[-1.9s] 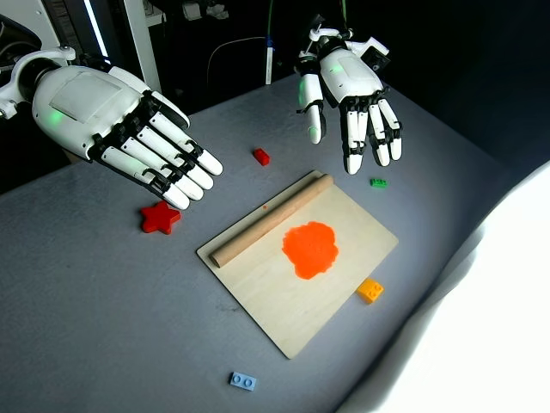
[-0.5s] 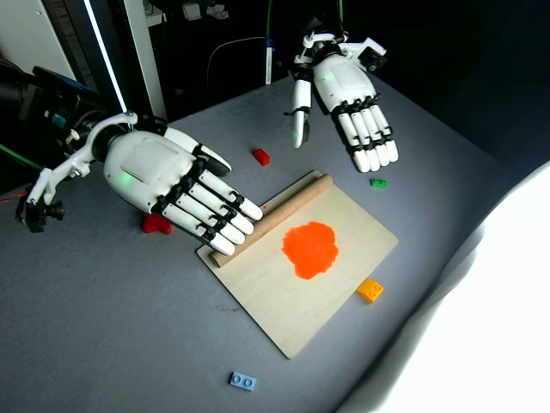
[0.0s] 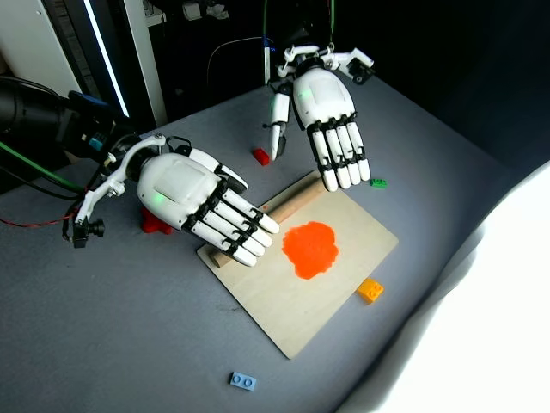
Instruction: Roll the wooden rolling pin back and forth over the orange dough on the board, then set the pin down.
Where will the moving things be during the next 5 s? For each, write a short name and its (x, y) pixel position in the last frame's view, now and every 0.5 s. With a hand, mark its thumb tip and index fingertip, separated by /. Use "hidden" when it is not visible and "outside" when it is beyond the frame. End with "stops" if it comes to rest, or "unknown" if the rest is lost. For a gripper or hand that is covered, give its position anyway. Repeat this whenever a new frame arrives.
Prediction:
wooden rolling pin: (272, 220) (272, 220) (272, 220) (272, 220) (273, 221) (273, 221) (281, 228) (283, 230) (287, 234) (292, 237) (298, 242)
left robot hand: (246, 188)/(278, 230) (259, 205)/(290, 241) (262, 204)/(294, 239) (266, 203)/(298, 238) (269, 205)/(300, 240) (272, 209)/(302, 244) (272, 216)/(302, 253) (276, 222)/(306, 260) (279, 228)/(309, 268) (283, 234)/(312, 275) (286, 241)/(315, 283)
right robot hand: (273, 159)/(333, 190) (272, 186)/(327, 213) (276, 191)/(328, 216) (279, 197)/(328, 220) (280, 201)/(327, 224) (278, 204)/(326, 227) (280, 207)/(327, 231) (284, 213)/(332, 236) (288, 217)/(337, 240) (293, 222)/(342, 244) (297, 228)/(346, 251)

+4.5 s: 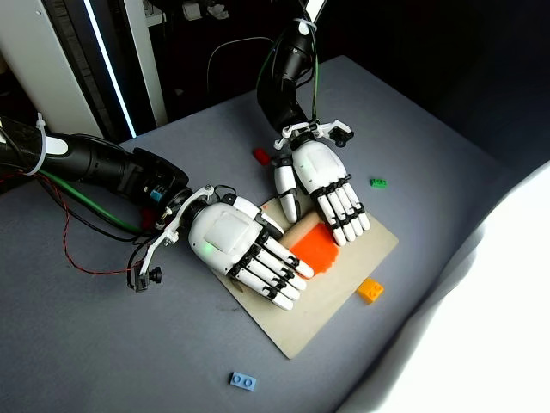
wooden rolling pin: (292, 237) (298, 242) (303, 247) (308, 251) (312, 256) (316, 260) (320, 263) (325, 267) (329, 270) stops
left robot hand: (283, 234)/(312, 275) (286, 241)/(315, 283) (289, 249)/(319, 291) (293, 255)/(322, 299) (296, 260)/(326, 305) (300, 265)/(330, 312) (304, 268)/(335, 316) (308, 271)/(340, 320) (312, 274)/(345, 324) stops
right robot hand: (293, 222)/(342, 244) (297, 228)/(346, 251) (301, 234)/(351, 258) (305, 239)/(355, 263) (309, 242)/(360, 266) (313, 245)/(365, 270) (315, 249)/(368, 273) (318, 252)/(370, 276) stops

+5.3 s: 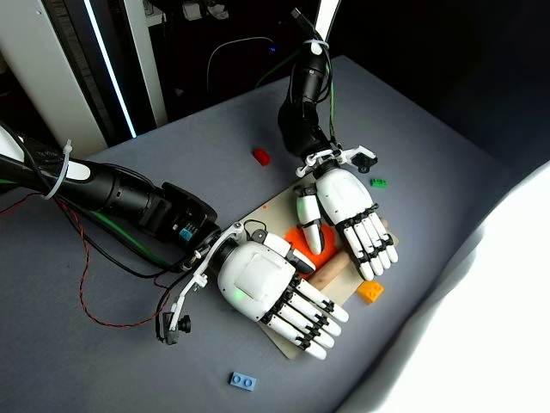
wooden rolling pin: (330, 270) (330, 269) (329, 268) (329, 267) (327, 265) (326, 263) (322, 260) (318, 256) (312, 251) (306, 246) (299, 240)
left robot hand: (315, 270)/(347, 319) (313, 266)/(347, 315) (311, 264)/(344, 312) (308, 261)/(340, 307) (305, 256)/(337, 302) (302, 253)/(334, 299) (299, 248)/(329, 293) (299, 242)/(326, 286) (297, 238)/(322, 281) (294, 234)/(318, 276) (292, 230)/(314, 271)
right robot hand: (317, 254)/(369, 280) (316, 250)/(369, 275) (316, 248)/(369, 274) (317, 246)/(368, 272) (316, 243)/(366, 269) (313, 240)/(363, 266) (309, 233)/(359, 259) (308, 229)/(355, 255) (305, 225)/(351, 251) (302, 221)/(345, 247) (300, 217)/(340, 243)

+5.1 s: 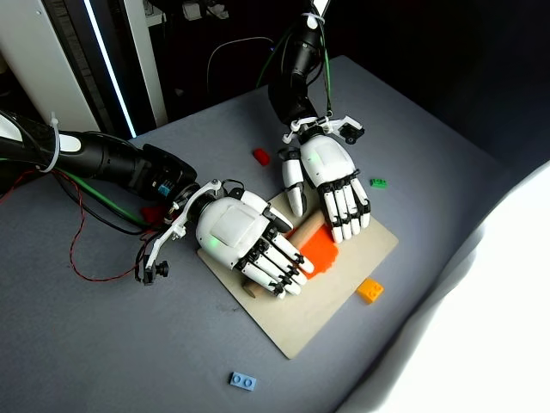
wooden rolling pin: (298, 239) (294, 236) (290, 233) (286, 230) (283, 228) (280, 225) stops
left robot hand: (291, 229)/(313, 270) (288, 227)/(309, 268) (284, 225)/(304, 266) (280, 223)/(300, 264) (278, 222)/(297, 262) (275, 220)/(294, 260) (274, 219)/(292, 259) (273, 219)/(291, 258) (273, 218)/(291, 257) (277, 214)/(297, 253) (281, 212)/(302, 252)
right robot hand: (299, 216)/(339, 242) (294, 212)/(333, 237) (290, 207)/(328, 233) (286, 203)/(323, 229) (284, 199)/(321, 225) (278, 194)/(316, 221) (277, 192)/(315, 219) (276, 190)/(314, 216) (275, 190)/(313, 216) (275, 191)/(311, 217) (274, 194)/(310, 223)

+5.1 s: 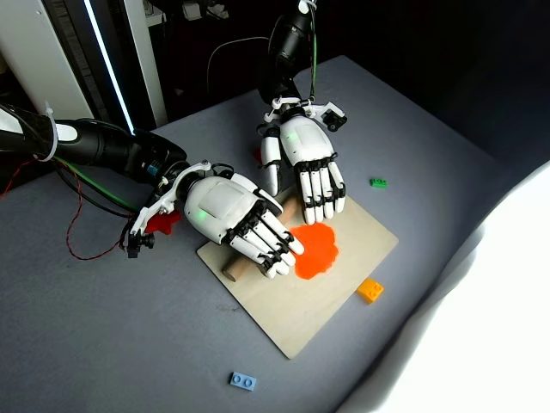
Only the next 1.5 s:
left robot hand: (282, 212)/(302, 252) (290, 213)/(313, 256) (282, 218)/(312, 272) (263, 206)/(301, 268)
right robot hand: (273, 195)/(310, 224) (287, 203)/(325, 235) (299, 201)/(336, 237) (295, 189)/(331, 230)

